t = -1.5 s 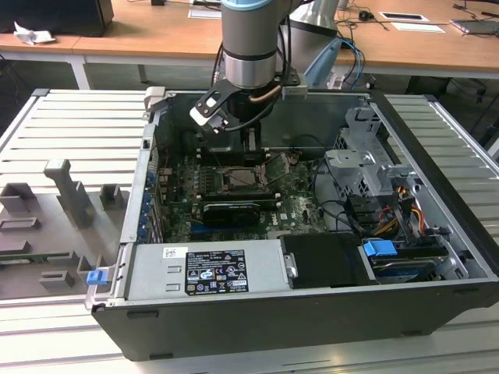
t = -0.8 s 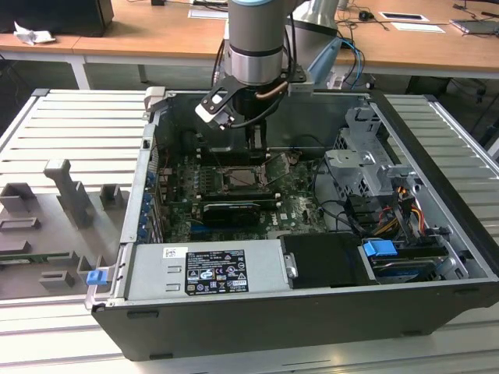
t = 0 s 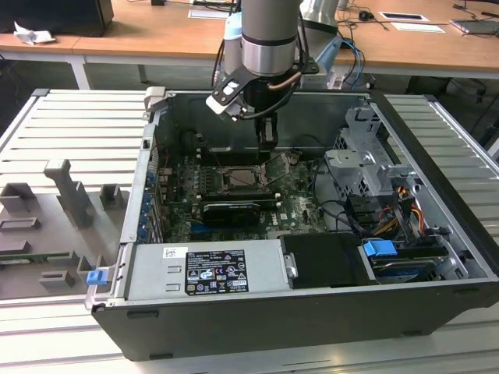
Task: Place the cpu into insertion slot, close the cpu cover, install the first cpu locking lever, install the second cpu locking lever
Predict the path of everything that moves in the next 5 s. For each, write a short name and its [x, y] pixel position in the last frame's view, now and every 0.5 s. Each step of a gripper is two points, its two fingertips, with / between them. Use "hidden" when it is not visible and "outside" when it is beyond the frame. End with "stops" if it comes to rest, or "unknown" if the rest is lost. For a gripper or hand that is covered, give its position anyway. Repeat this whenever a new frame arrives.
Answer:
gripper: [264, 161]/[264, 161] [268, 162]/[268, 161] [270, 162]/[270, 162] [271, 162]/[271, 162] [273, 162]/[273, 162] [274, 162]/[274, 162] [276, 162]/[276, 162] [277, 162]/[277, 162] [283, 162]/[283, 162] [288, 162]/[288, 162] [292, 162]/[292, 162]

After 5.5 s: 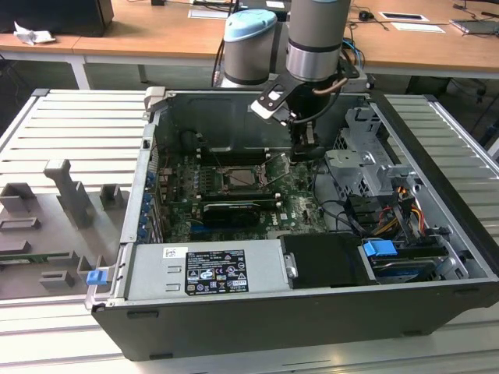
metal cpu cover: [275, 169] [275, 169] [275, 169] [273, 168] [270, 168] [267, 168] [264, 167] [261, 167] [257, 170] [253, 172] [248, 175]
gripper: [297, 163]/[297, 162] [297, 166]/[297, 166] [293, 166]/[293, 166] [292, 167]/[292, 166] [288, 167]/[288, 166] [281, 167]/[281, 167] [277, 167]/[277, 167] [272, 167]/[272, 167] [271, 167]/[270, 167] [268, 167]/[268, 167] [266, 167]/[266, 167]

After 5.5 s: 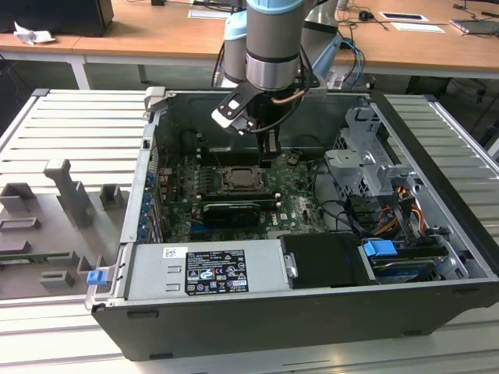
gripper: [264, 170]/[264, 170] [255, 172]/[255, 172] [247, 173]/[247, 173] [245, 173]/[245, 173] [244, 173]/[244, 173] [243, 172]/[243, 172] [244, 169]/[244, 169] [244, 165]/[244, 165] [244, 160]/[244, 160] stops

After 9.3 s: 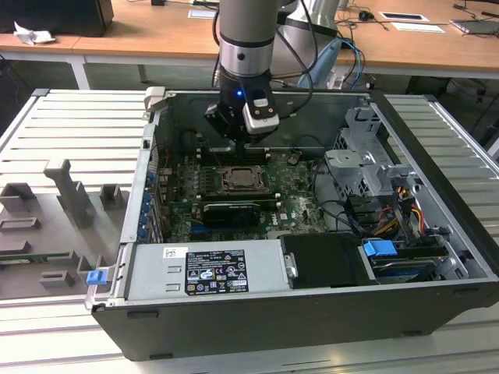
gripper: [239, 158]/[239, 158] [239, 158]/[238, 158] [238, 158]/[238, 158] [238, 158]/[237, 158] [233, 158]/[233, 158] [223, 159]/[223, 159] [215, 160]/[215, 160] [206, 160]/[206, 160] [203, 158]/[203, 158] [203, 154]/[202, 154] [205, 154]/[205, 154]

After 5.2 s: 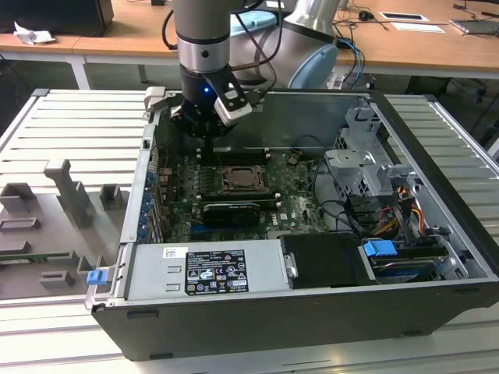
metal cpu locking lever: [218, 157] [229, 158] [239, 160] stops
gripper: [209, 154]/[208, 154] [219, 153]/[219, 153] [235, 153]/[235, 153] [237, 154]/[237, 154] [238, 157]/[238, 157] [242, 160]/[241, 160] stops

